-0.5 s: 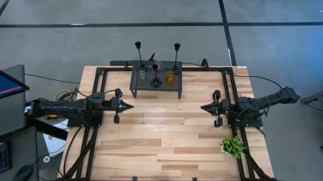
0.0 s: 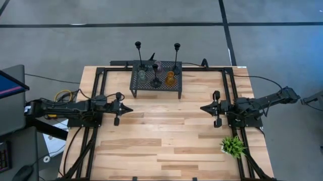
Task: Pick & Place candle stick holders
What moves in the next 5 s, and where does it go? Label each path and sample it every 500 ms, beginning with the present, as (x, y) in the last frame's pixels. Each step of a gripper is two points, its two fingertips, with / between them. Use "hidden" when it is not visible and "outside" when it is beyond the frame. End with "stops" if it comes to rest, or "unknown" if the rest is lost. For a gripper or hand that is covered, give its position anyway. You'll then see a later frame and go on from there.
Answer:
robot's left gripper: (133, 110)/(133, 110) (133, 110)/(133, 111) (133, 110)/(133, 110) (129, 105)/(129, 105) stops
robot's right gripper: (200, 108)/(200, 108) (199, 110)/(199, 110) (199, 110)/(199, 110) (205, 105)/(205, 105) (211, 101)/(211, 101) (209, 103)/(209, 103) (205, 109)/(205, 109) (205, 109)/(205, 109) (205, 106)/(205, 106) stops

